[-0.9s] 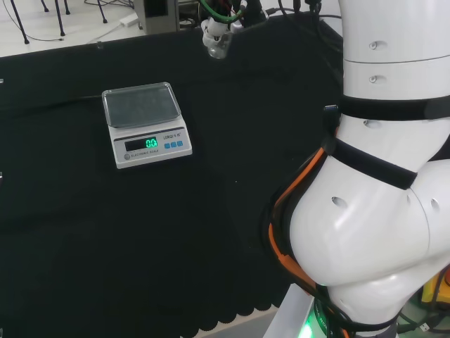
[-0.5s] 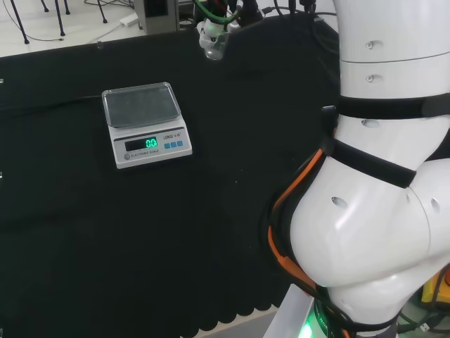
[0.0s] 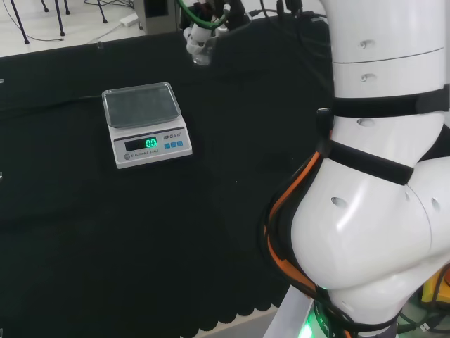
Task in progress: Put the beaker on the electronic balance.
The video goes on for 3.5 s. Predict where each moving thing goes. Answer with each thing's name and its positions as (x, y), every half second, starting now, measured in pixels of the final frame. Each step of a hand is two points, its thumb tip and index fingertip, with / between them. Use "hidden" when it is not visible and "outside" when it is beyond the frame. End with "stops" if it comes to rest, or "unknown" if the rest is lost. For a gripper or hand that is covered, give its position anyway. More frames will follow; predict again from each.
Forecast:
clear glass beaker: (204, 51) (181, 60) (161, 71) (151, 86) (149, 97) (148, 97) (150, 99) (150, 99)
white robot hand: (193, 49)/(188, 34) (170, 59)/(165, 45) (151, 70)/(145, 57) (140, 86)/(134, 73) (136, 97)/(130, 85) (135, 99)/(128, 87) (137, 105)/(129, 90) (136, 102)/(123, 80)

